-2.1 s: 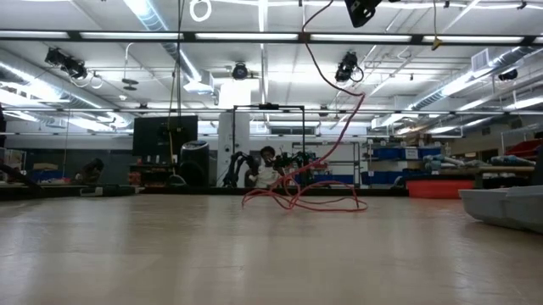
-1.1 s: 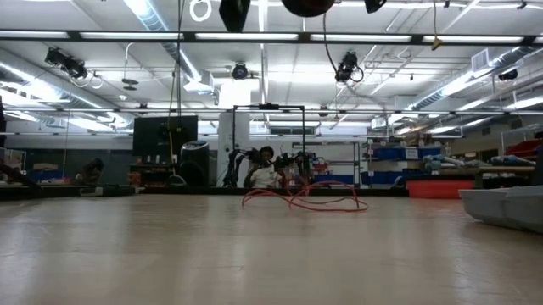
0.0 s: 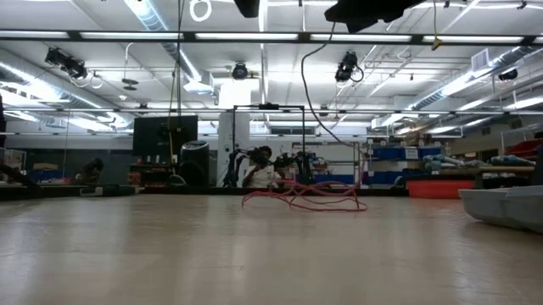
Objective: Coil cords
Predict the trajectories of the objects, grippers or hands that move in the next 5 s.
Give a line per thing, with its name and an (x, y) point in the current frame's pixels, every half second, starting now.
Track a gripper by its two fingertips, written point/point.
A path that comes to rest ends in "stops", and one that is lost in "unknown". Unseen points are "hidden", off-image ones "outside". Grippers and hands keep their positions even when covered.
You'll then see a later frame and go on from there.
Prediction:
red cord: (319, 171) (337, 171) (330, 163) (327, 160) (312, 166) (319, 172) (332, 173) (342, 167) (345, 160) (335, 159) (315, 163)
black spool: hidden hidden (320, 0) (320, 0) hidden hidden hidden hidden (302, 28) (298, 38) (307, 9)
robot's left gripper: outside outside outside outside outside outside outside outside (292, 23)/(292, 23) (284, 35)/(284, 35) outside
robot's right gripper: (328, 17)/(328, 17) outside outside outside (311, 41)/(311, 41) (333, 61)/(333, 61) (388, 75)/(387, 76) (417, 22)/(417, 23) outside outside outside

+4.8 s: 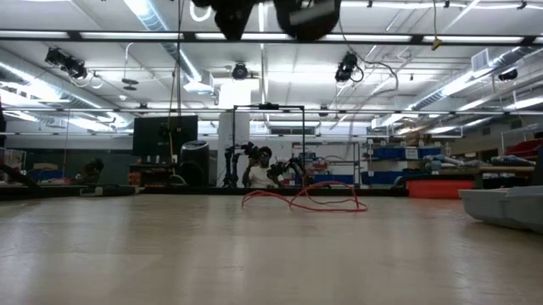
red cord: (326, 163) (299, 163) (297, 163) (296, 163) (305, 166) (320, 174) (333, 173) (339, 166) (338, 163) (326, 160) (316, 159)
robot's right gripper: outside (316, 5)/(316, 5) (312, 15)/(312, 15) (312, 17)/(312, 17) (318, 42)/(318, 42) (368, 94)/(367, 94) (400, 86)/(400, 86) (423, 24)/(422, 24) outside/(398, 0) outside (336, 8)/(336, 9)

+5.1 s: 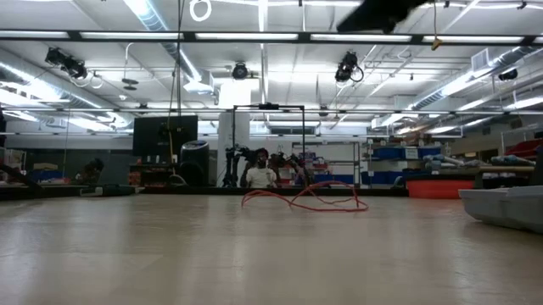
red cord: (315, 158) (316, 165) (317, 171) (316, 169) (316, 167) (316, 167) (318, 166) (322, 168) (324, 170) (319, 174) (340, 176)
robot's right gripper: (339, 32)/(340, 34) (397, 81)/(399, 85) outside/(377, 7) outside/(340, 8) outside/(338, 13) outside outside outside outside outside outside

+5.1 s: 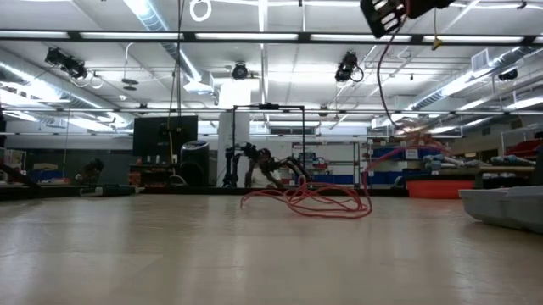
red cord: (344, 176) (332, 173) (324, 174) (328, 178) (333, 177) (339, 172) (332, 173) (329, 175) (329, 179) (339, 180) (350, 176)
black spool: hidden (315, 0) hidden hidden hidden (311, 11) hidden hidden hidden hidden hidden
robot's right gripper: outside outside outside (317, 17)/(317, 17) (404, 19)/(404, 19) outside outside outside (314, 29)/(314, 29) (361, 74)/(361, 74) outside

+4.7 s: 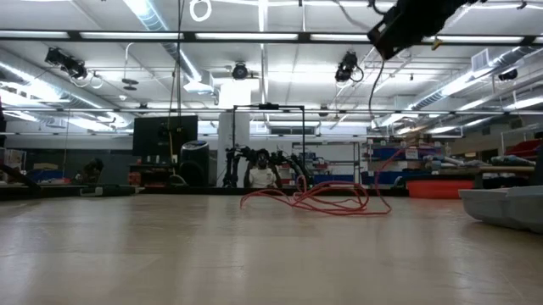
red cord: (344, 180) (354, 174) (354, 173) (350, 175) (346, 175) (337, 175) (328, 177) (332, 179) (337, 180) (348, 181) (367, 180)
robot's right gripper: (379, 44)/(379, 44) outside outside outside outside outside outside (337, 37)/(337, 37) (344, 77)/(344, 77) (368, 91)/(368, 91) (420, 83)/(420, 83)

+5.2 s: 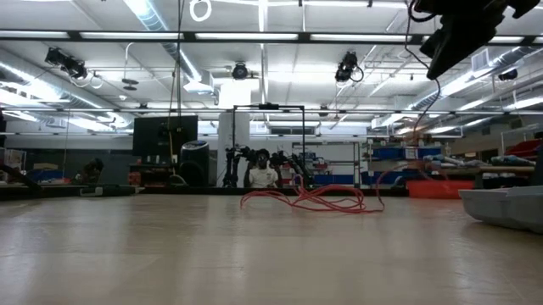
red cord: (370, 178) (365, 171) (307, 180) (310, 179) stops
robot's right gripper: (431, 77)/(431, 77) (438, 83)/(438, 83) (458, 90)/(460, 90) (397, 23)/(395, 26) outside outside outside outside outside outside outside

